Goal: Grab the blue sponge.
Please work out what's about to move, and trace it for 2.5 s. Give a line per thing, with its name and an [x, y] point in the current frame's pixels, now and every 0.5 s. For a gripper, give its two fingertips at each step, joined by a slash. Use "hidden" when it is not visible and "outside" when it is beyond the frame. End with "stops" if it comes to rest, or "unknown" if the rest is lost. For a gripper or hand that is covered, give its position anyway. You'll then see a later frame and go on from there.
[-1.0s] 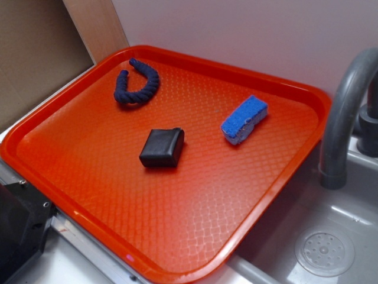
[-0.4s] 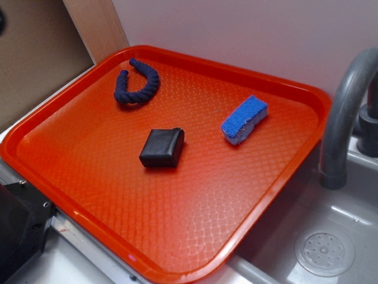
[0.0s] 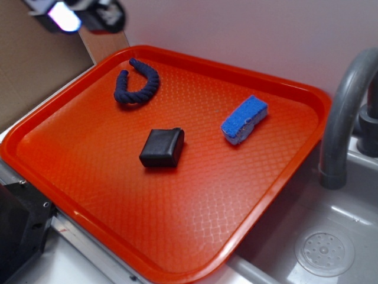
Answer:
robot's right gripper: [82, 31]/[116, 28] [183, 63]/[223, 68] [220, 97]/[263, 109] [230, 115]/[271, 128] [235, 117]/[262, 125] [234, 122]/[258, 132]

